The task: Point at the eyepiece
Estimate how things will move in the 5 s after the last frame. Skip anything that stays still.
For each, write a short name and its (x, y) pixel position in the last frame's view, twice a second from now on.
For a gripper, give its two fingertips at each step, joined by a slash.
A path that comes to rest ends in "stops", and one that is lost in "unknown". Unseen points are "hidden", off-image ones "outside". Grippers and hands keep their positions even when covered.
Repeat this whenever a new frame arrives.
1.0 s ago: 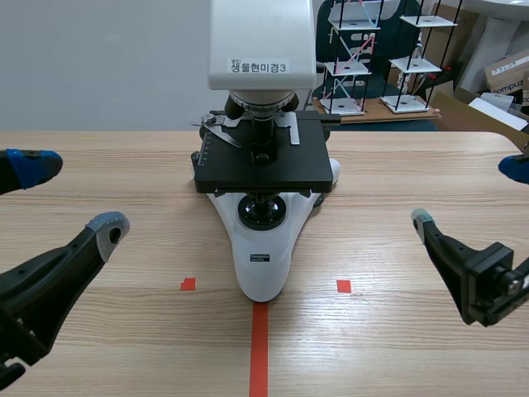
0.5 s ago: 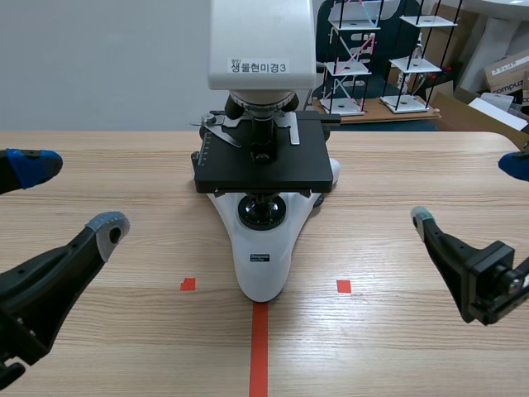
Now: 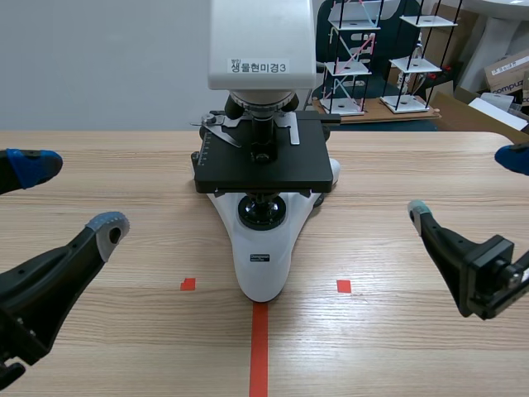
robot's right gripper: (420, 212)/(507, 156) (420, 215)/(507, 159) (458, 188)/(470, 180) (466, 94)/(466, 94) outside outside outside outside outside stops

